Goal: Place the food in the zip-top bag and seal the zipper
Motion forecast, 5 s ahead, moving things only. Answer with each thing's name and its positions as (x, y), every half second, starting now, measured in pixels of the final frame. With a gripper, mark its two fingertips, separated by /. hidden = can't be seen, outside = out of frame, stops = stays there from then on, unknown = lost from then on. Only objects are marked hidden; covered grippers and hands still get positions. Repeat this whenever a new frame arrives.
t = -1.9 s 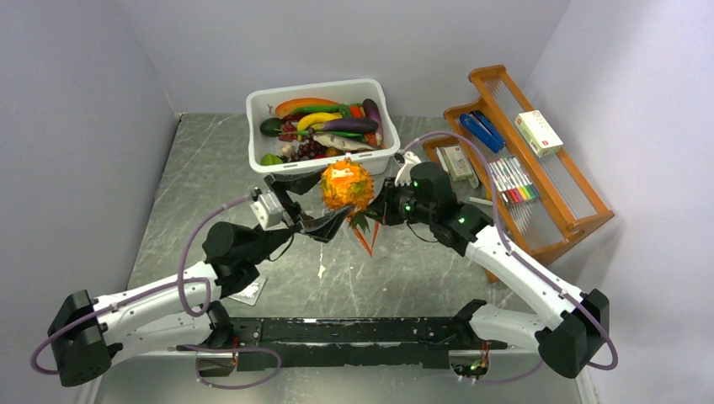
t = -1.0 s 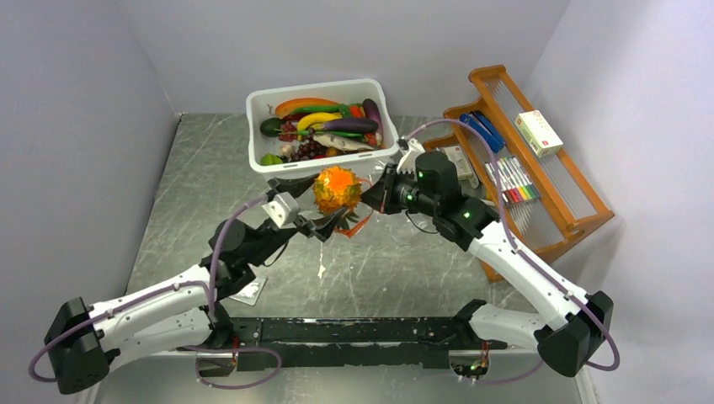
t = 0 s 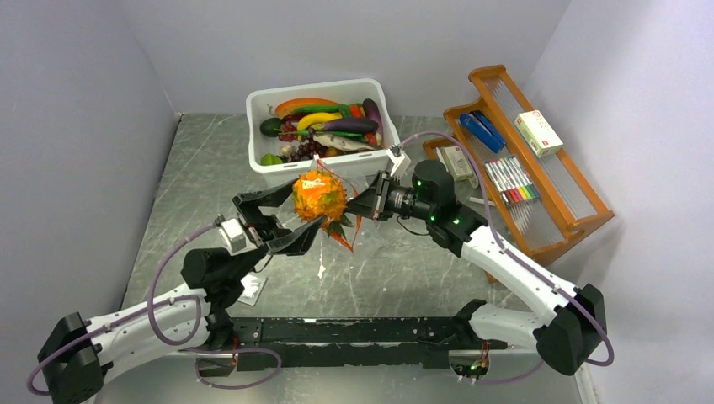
toy pineapple: (321, 200) (319, 203) (322, 199) (327, 204) (331, 198) (335, 223) (338, 234) (340, 233) (340, 217) (343, 206) (341, 224)
clear zip-top bag with orange zipper: (338, 208) (335, 210) (336, 211) (338, 216) (339, 213) (344, 196) (345, 189) (345, 188) (348, 171) (350, 163) (348, 184)
robot's left gripper: (300, 180)/(323, 212) (301, 185)/(325, 214) (306, 182)/(329, 208) (309, 183)/(336, 205) (309, 180)/(337, 200) (311, 183)/(338, 203) (284, 208)/(301, 213) (288, 235)/(302, 237) (314, 253)/(318, 254) (340, 228)/(345, 230) (327, 218)/(335, 221)
robot's right gripper: (342, 207)/(343, 207) (338, 208)/(339, 208) (338, 205)/(339, 205) (339, 209)/(340, 209) (340, 206)/(340, 206) (342, 207)/(342, 207) (348, 201)/(348, 202) (347, 198)/(347, 199) (346, 184)/(346, 185) (339, 193)/(340, 194) (337, 197)/(337, 197)

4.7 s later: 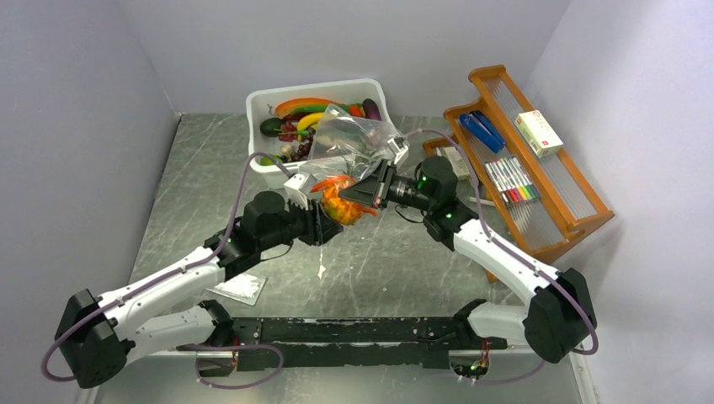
toy pineapple: (344, 201) (339, 241) (336, 273) (337, 252) (337, 240) (339, 243) (337, 243) (327, 233) (317, 229) (318, 250) (316, 251)
clear zip-top bag with orange zipper: (350, 160) (347, 201) (343, 234) (344, 212) (348, 203) (353, 208) (352, 209) (342, 201) (335, 194) (346, 202) (350, 198)
robot's left gripper: (334, 221)/(341, 225) (325, 216)/(332, 219) (296, 209)/(312, 213) (293, 226)/(306, 229) (297, 224)/(311, 228) (307, 213)/(324, 216) (321, 212)/(329, 214) (310, 198)/(313, 199) (309, 170)/(313, 170) (304, 193)/(314, 194) (297, 197)/(317, 200)
robot's right gripper: (339, 194)/(339, 195) (336, 228)/(337, 228) (334, 249)/(334, 249) (333, 215)/(333, 215) (333, 212)/(333, 212) (333, 214)/(333, 215) (333, 219)/(333, 219) (337, 212)/(338, 212) (340, 198)/(341, 199) (343, 201)/(343, 202) (354, 192)/(354, 193)

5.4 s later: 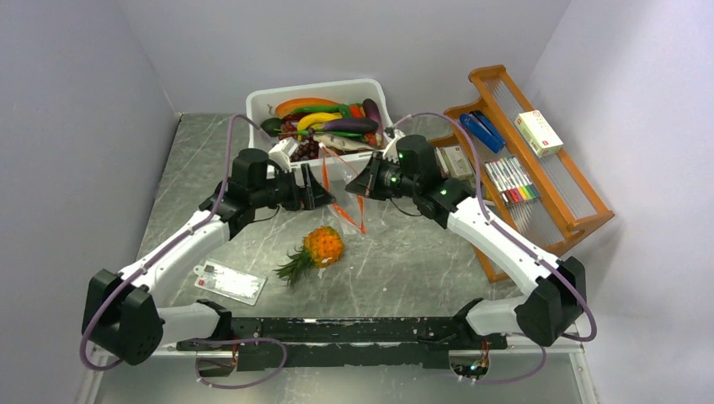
toy pineapple: (316, 251) (316, 251) (316, 251) (319, 252) (327, 252) (330, 239) (333, 212) (352, 197) (346, 208) (340, 212) (332, 208)
clear zip-top bag with orange zipper: (348, 192) (350, 192) (362, 190) (369, 189) (368, 190) (370, 191) (370, 193) (364, 193) (358, 190) (352, 187) (352, 186)
robot's left gripper: (315, 199)/(334, 199) (318, 194)/(320, 194) (315, 205)/(329, 208) (300, 226)/(323, 235) (315, 247)/(339, 261) (316, 238)/(336, 250) (323, 203)/(343, 212) (341, 200)/(361, 200) (332, 216)/(351, 214) (327, 226)/(345, 225) (318, 215)/(336, 211)
robot's right gripper: (347, 187)/(348, 187) (386, 171)/(387, 171) (382, 175)/(383, 175) (383, 174)/(384, 174) (382, 178)/(383, 178) (383, 181)/(384, 181) (379, 186)/(380, 186) (370, 188)/(371, 188) (369, 179)/(370, 178) (358, 193)/(359, 192) (337, 212)/(338, 211)

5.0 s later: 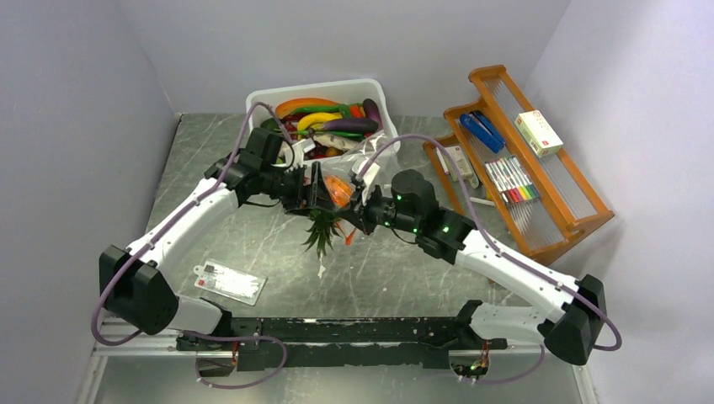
toy pineapple: (331, 208) (324, 215) (333, 224) (344, 232) (340, 231) (336, 226) (355, 210) (374, 220) (378, 224) stops
clear zip-top bag with orange zipper: (351, 186) (341, 210) (340, 216) (339, 224) (338, 220) (336, 214) (354, 203) (369, 208) (375, 211) (378, 213) (378, 216)
robot's left gripper: (318, 214)/(337, 210) (310, 222)/(329, 220) (305, 215)/(330, 210) (288, 207)/(309, 204) (301, 209)/(320, 210) (321, 188)/(323, 188) (330, 185)/(332, 185) (321, 179)/(339, 182) (304, 139)/(328, 149) (307, 133)/(332, 141) (313, 141)/(333, 148)
robot's right gripper: (337, 213)/(337, 212) (329, 227)/(329, 226) (323, 221)/(324, 220) (341, 217)/(342, 216) (335, 217)/(335, 216) (343, 194)/(344, 194) (375, 190)/(376, 190) (384, 191)/(385, 191) (393, 195)/(394, 195) stops

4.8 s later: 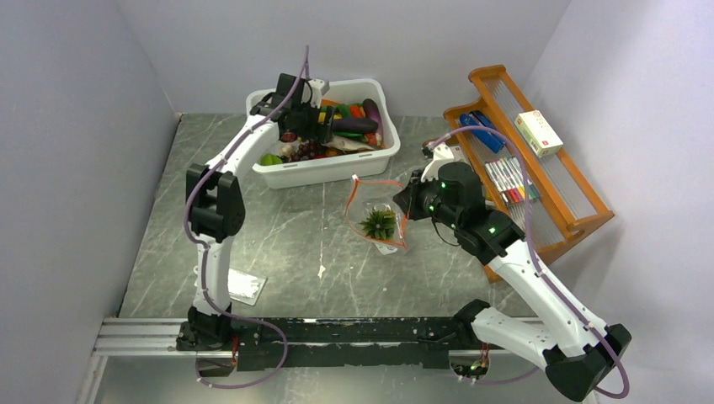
toy pineapple: (380, 225) (383, 227) (383, 228) (383, 229) (383, 231) (384, 233) (383, 231) (385, 228) (390, 221) (392, 214) (388, 220)
clear zip-top bag with orange zipper: (377, 215) (379, 216) (379, 217) (379, 218) (379, 219) (379, 221) (380, 220) (381, 215) (385, 209) (385, 203) (381, 209)
grey toy fish: (343, 143) (343, 143) (343, 143) (343, 143) (343, 136) (344, 130) (340, 135) (334, 148) (330, 173) (335, 188) (351, 193)
robot's left gripper: (310, 133)/(333, 140) (317, 142)/(329, 146) (319, 137)/(323, 138) (316, 132)/(336, 140) (326, 142)/(329, 143) (320, 133)/(323, 134) (310, 139)/(313, 141) (297, 143)/(300, 144) (293, 180)/(295, 182) (298, 187)/(300, 189) (320, 189)/(323, 191)
robot's right gripper: (395, 197)/(396, 197) (397, 199)/(398, 199) (397, 199)/(398, 199) (396, 199)/(398, 199) (398, 199)/(399, 199) (397, 200)/(398, 200) (397, 203)/(398, 203) (396, 202)/(397, 202) (403, 192)/(404, 192) (399, 184)/(401, 184) (378, 185)/(379, 185)

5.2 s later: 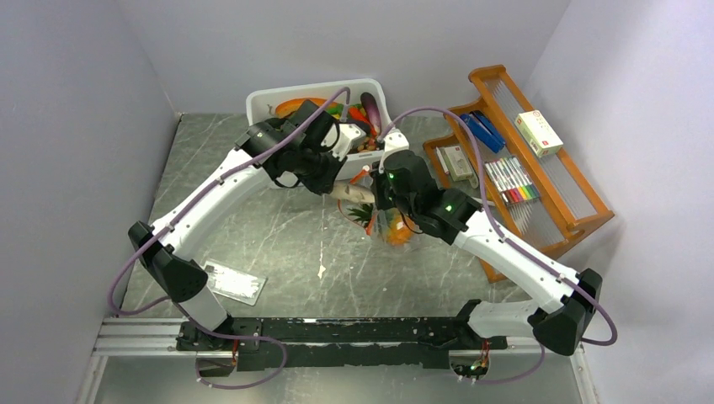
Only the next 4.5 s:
toy pineapple: (386, 224) (383, 223) (382, 218) (379, 215) (380, 215) (348, 229) (351, 236) (371, 238) (369, 237) (373, 229)
clear zip-top bag with orange zipper: (378, 212) (375, 209) (369, 209) (367, 208) (368, 208) (349, 215) (349, 221) (367, 226) (370, 226) (371, 218)
grey toy fish: (359, 195) (362, 197) (366, 197) (365, 196) (365, 196) (348, 210) (353, 214) (372, 215) (376, 215) (377, 207)
robot's left gripper: (328, 188)/(331, 190) (336, 192)/(339, 194) (344, 194)/(347, 196) (340, 190)/(343, 192) (343, 191)/(346, 193) (340, 187)/(355, 199) (325, 170)/(345, 185) (293, 150)/(328, 165) (278, 126)/(299, 131) (273, 115)/(296, 121)
robot's right gripper: (372, 187)/(373, 187) (362, 186)/(363, 186) (350, 190)/(351, 190) (348, 191)/(349, 191) (344, 195)/(346, 194) (353, 194)/(354, 194) (359, 198)/(360, 197) (380, 199)/(381, 199) (391, 201)/(392, 201) (383, 186)/(384, 186)

